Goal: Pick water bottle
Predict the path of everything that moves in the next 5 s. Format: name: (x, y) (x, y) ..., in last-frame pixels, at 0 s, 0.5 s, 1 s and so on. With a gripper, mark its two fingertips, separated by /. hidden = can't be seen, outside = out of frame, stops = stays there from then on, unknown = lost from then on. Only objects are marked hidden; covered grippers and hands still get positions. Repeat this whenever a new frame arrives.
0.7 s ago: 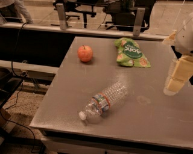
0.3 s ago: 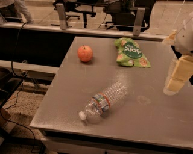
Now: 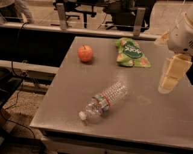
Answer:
clear plastic water bottle: (104, 100) (104, 100) (104, 100) (104, 100) (104, 100) (104, 100) (104, 100) (104, 100) (104, 101) (106, 101) (111, 93)
robot gripper: (155, 43)/(163, 92) (137, 47)/(150, 94) (124, 53)/(141, 99) (114, 60)/(134, 106) (103, 66)/(127, 113) (96, 73)/(124, 118) (91, 77)/(122, 121) (89, 81)/(121, 122) (94, 88)/(117, 116) (101, 93)/(113, 109) (106, 86)/(117, 101)

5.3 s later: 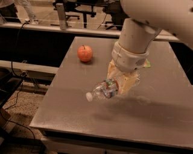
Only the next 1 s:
clear plastic water bottle: (113, 86) (117, 77) (117, 71)
robot gripper: (109, 79)/(121, 94) (112, 69)/(123, 84) (112, 63)/(124, 79)

